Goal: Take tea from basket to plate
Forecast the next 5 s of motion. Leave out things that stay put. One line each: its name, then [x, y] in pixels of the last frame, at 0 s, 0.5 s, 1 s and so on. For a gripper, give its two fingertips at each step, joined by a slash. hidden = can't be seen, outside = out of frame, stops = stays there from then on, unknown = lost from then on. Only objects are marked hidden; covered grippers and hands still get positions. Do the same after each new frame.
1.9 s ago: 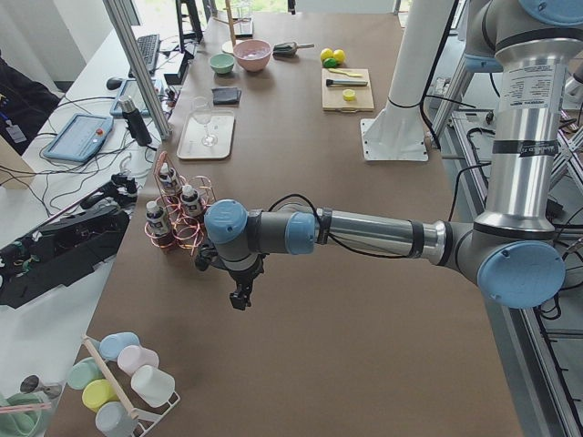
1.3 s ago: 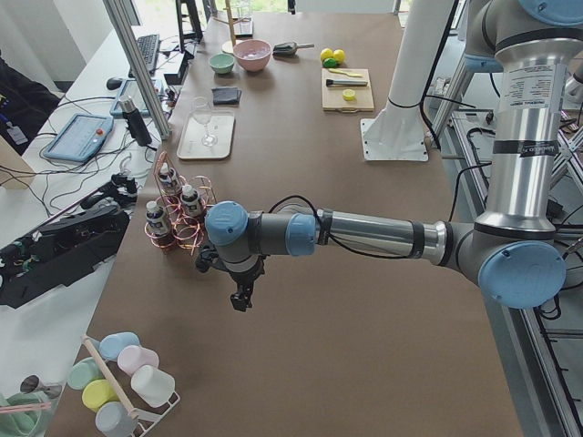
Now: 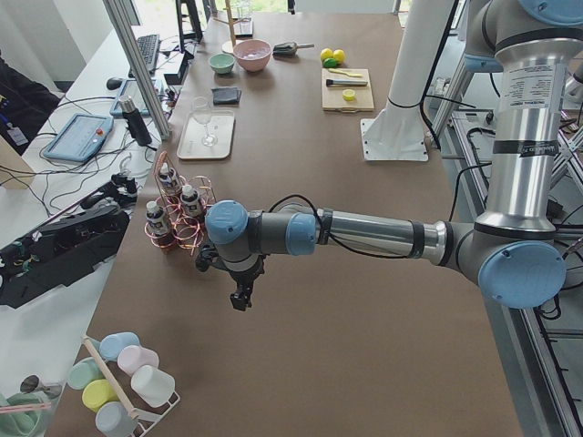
robot's left gripper: [248, 305]/[260, 275] [248, 306]/[260, 276] [249, 308]/[261, 277] [249, 309]/[261, 278] [249, 309]/[261, 278] [249, 308]/[261, 278] [248, 307]/[260, 277] [248, 308]/[260, 277] [231, 295]/[248, 267] [197, 275]/[226, 255] [168, 240]/[202, 226]

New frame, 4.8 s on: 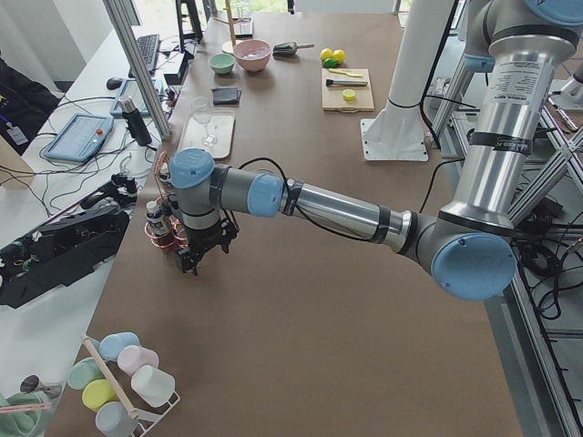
copper wire basket: [180, 211] [180, 211] [180, 211] [180, 211] [180, 211] [180, 211] [180, 211] [182, 204] [193, 193] [212, 189] [233, 189]
tea bottle: [170, 185] [170, 185] [170, 185] [170, 185] [170, 185] [170, 185] [170, 185] [171, 176] [184, 163] [200, 160] [217, 163]
tea bottle: [160, 226] [160, 226] [160, 226] [160, 226] [160, 226] [160, 226] [160, 226] [161, 219] [172, 207] [194, 204] [218, 206]
tea bottle: hidden hidden [193, 207] [193, 207] [193, 207] [193, 207] [193, 207] [195, 200] [208, 189] [227, 184] [248, 183]
robot's left gripper: [179, 256]/[211, 239] [152, 202]/[188, 197] [150, 163]/[184, 165] [137, 152]/[169, 156] [137, 160]/[167, 165] [139, 162]/[168, 167] [152, 168]/[161, 170] [154, 160]/[161, 161] [166, 140]/[174, 143] [198, 142]/[206, 144] [229, 145]/[238, 146]

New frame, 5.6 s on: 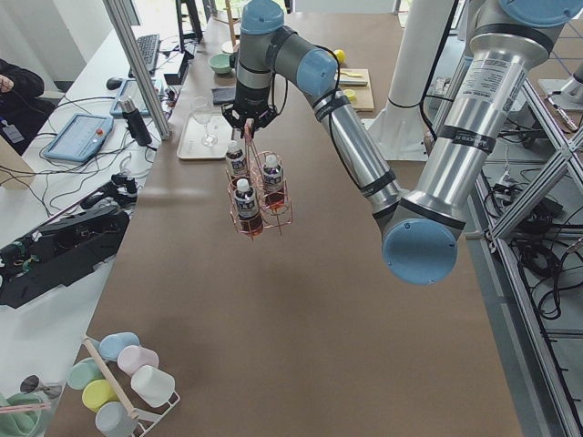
copper wire basket: [259, 189] [273, 171] [287, 153] [300, 135] [304, 129] [308, 123] stops
tea bottle: [238, 166] [254, 149] [271, 132] [286, 115] [291, 109] [297, 103] stops
tea bottle: [248, 208] [261, 187] [274, 167] [286, 148] [292, 141] [297, 134] stops
tea bottle: [273, 181] [285, 164] [297, 147] [309, 131] [314, 125] [318, 120] stops
robot's left gripper: [254, 125]/[262, 125] [273, 102]/[280, 101] [285, 94]/[291, 93] [295, 90]/[301, 90] [299, 83]/[304, 83] stops
robot's right gripper: [287, 17]/[286, 10] [280, 22]/[281, 15] [268, 29]/[272, 22] [268, 37]/[273, 31] [268, 51]/[276, 45] [281, 65]/[290, 59] [288, 73]/[296, 67] [291, 79]/[300, 72] [293, 86]/[301, 78] [294, 89]/[301, 82] [296, 90]/[300, 86]

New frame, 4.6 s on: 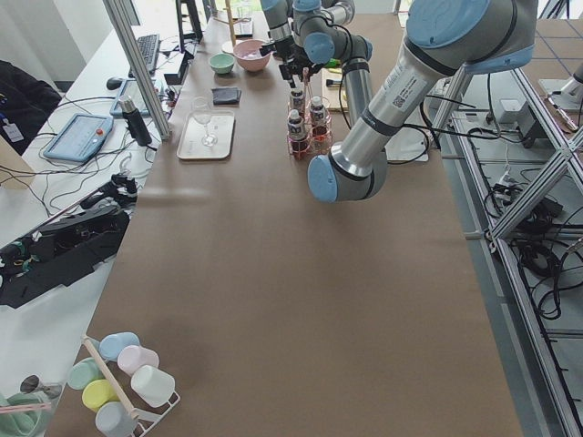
copper wire basket: [309, 123] [308, 123] [307, 123] [307, 123] [306, 123] [305, 122] [302, 119] [299, 116] [285, 128] [268, 145] [239, 166]
tea bottle: [298, 103] [297, 103] [297, 102] [292, 96] [281, 79] [265, 74] [244, 85] [223, 97] [214, 102] [209, 105] [210, 108]
tea bottle: [297, 135] [297, 135] [297, 135] [297, 135] [296, 135] [294, 135] [290, 132] [287, 130] [272, 143] [254, 162] [225, 186]
tea bottle: [319, 120] [318, 120] [317, 119] [317, 119] [316, 119] [315, 118] [311, 116] [308, 113] [294, 125] [278, 141] [250, 162]
robot's left gripper: [301, 82]/[307, 82] [301, 82]/[307, 82] [301, 82]/[307, 82] [300, 82]/[306, 81] [299, 81]/[305, 81] [298, 82]/[304, 82] [298, 81]/[304, 80] [298, 77]/[303, 76] [288, 80]/[295, 80] [263, 99]/[270, 99] [219, 124]/[227, 125]
robot's right gripper: [294, 90]/[301, 83] [296, 90]/[300, 86] [296, 90]/[299, 87] [291, 80]/[294, 77] [278, 56]/[283, 54] [267, 47]/[272, 45] [231, 65]/[236, 63] [214, 81]/[218, 78] [211, 90]/[213, 87] [208, 91]/[212, 84] [211, 76]/[216, 67]

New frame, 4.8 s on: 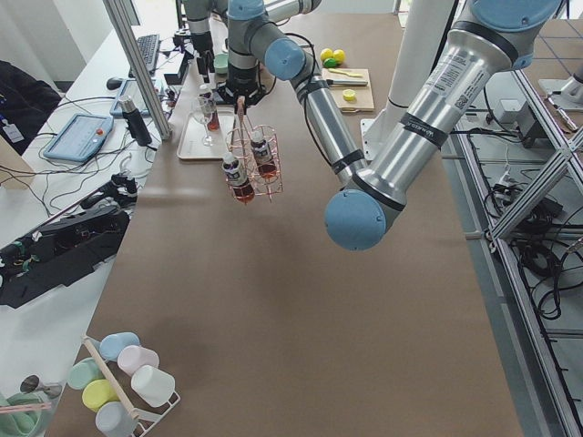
copper wire basket: [252, 159] [216, 179] [183, 196] [178, 201] [172, 205] [168, 209] [173, 213] [178, 217] [182, 219] stops
tea bottle: [239, 178] [200, 199] [166, 217] [158, 221] [151, 225] [146, 229] [151, 233] [156, 237] [161, 239] stops
tea bottle: [262, 155] [227, 174] [196, 192] [189, 196] [183, 200] [179, 205] [183, 208] [188, 212] [193, 215] stops
robot's left gripper: [236, 114]/[243, 114] [189, 143]/[197, 143] [156, 153]/[165, 155] [133, 161]/[141, 163] [129, 170]/[138, 172] [137, 167]/[145, 169] [145, 169]/[153, 171] [149, 177]/[157, 179] [149, 181]/[157, 183] [141, 177]/[164, 182] [138, 173]/[170, 179]
robot's right gripper: [207, 83]/[212, 73] [226, 61]/[228, 52] [253, 35]/[252, 26] [281, 19]/[279, 11] [292, 11]/[291, 3] [290, 7]/outside [290, 5]/outside [290, 5]/outside [290, 4]/outside [293, 6]/outside [296, 7]/outside

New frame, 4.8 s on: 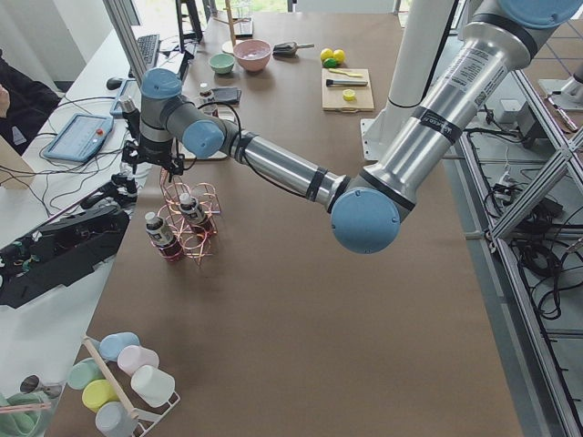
robot's left gripper: [137, 173]/[169, 181] [145, 167]/[177, 169] [157, 167]/[186, 159] [172, 209]/[188, 186] [177, 237]/[188, 210] [198, 241]/[203, 212] [211, 280]/[216, 248] [224, 316]/[229, 280] [233, 338]/[240, 302] [259, 339]/[265, 304] [267, 341]/[272, 306]

